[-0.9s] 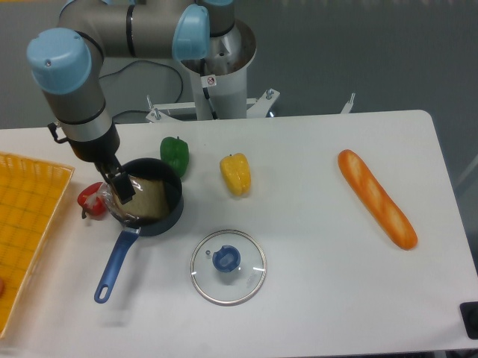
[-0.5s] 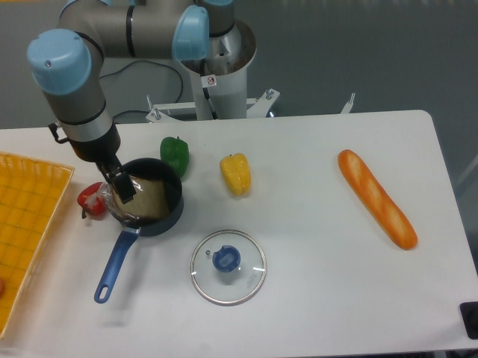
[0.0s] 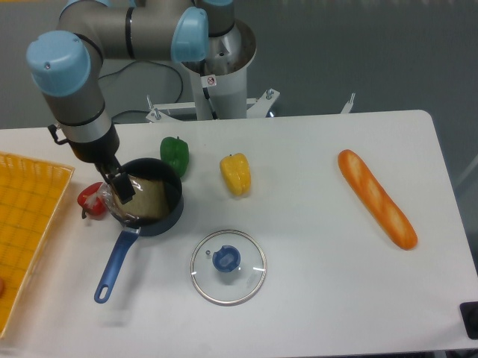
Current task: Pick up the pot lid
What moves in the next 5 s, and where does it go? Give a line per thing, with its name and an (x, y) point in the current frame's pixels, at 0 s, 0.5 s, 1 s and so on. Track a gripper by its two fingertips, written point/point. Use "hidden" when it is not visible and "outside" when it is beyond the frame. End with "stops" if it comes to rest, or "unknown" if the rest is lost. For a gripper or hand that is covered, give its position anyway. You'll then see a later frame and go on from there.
gripper: (125, 201)/(102, 171) (128, 206)/(105, 177) (152, 221)/(128, 192) (184, 231)/(158, 202) (221, 248)/(192, 220) (236, 264)/(206, 237) (243, 270)/(214, 243) (245, 272)/(215, 246) (245, 275)/(215, 248) stops

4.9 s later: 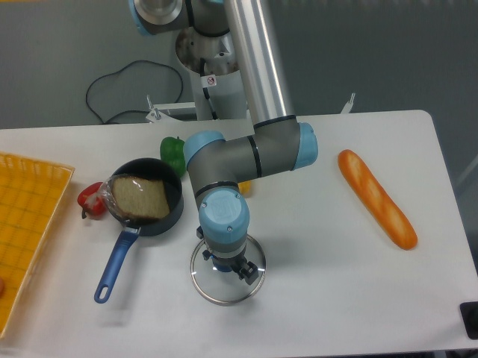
glass pot lid with blue knob: (228, 267) (228, 267) (228, 267) (228, 267) (228, 267) (228, 267) (227, 267) (227, 267) (224, 267) (209, 264) (189, 258)
gripper: (242, 275)/(213, 248) (242, 276)/(214, 247) (241, 276)/(215, 246) (240, 274)/(214, 245) (240, 273)/(213, 244) (238, 272)/(215, 247) (235, 268)/(219, 251) (233, 267)/(221, 253) (232, 267)/(220, 253) (216, 264)/(205, 249) (195, 258)/(184, 242)

